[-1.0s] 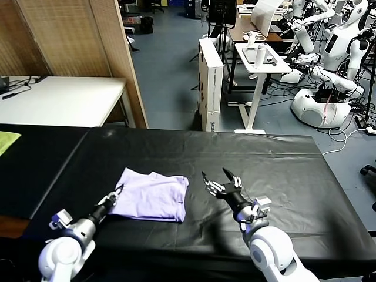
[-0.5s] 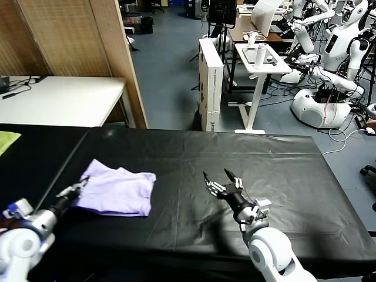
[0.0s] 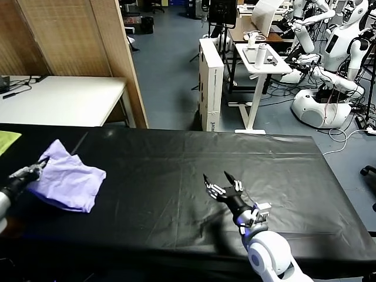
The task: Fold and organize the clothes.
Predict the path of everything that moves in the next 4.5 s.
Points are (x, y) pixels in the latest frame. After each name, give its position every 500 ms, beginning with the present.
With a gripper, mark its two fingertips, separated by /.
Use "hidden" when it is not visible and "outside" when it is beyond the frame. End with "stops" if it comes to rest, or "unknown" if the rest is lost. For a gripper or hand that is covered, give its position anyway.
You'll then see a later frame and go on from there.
lavender printed T-shirt: (68, 180) (110, 185) (129, 192) (134, 195) (146, 194) (161, 193) (176, 192) stops
robot's left gripper: (50, 159)/(53, 158) (105, 168)/(107, 167) (158, 186)/(161, 185) (139, 174)/(157, 170) (123, 175)/(142, 169) (108, 176)/(127, 170) (106, 179)/(125, 172) (106, 183)/(125, 176) (102, 185)/(120, 178) (98, 179)/(120, 175)
robot's right gripper: (225, 169)/(203, 172) (227, 172)/(206, 174) (221, 175)/(200, 177) (191, 192)/(170, 193) (173, 198)/(159, 198) (183, 195)/(181, 195) (213, 185)/(209, 186) (234, 172)/(213, 181) (231, 183)/(211, 195) (247, 177)/(223, 186)

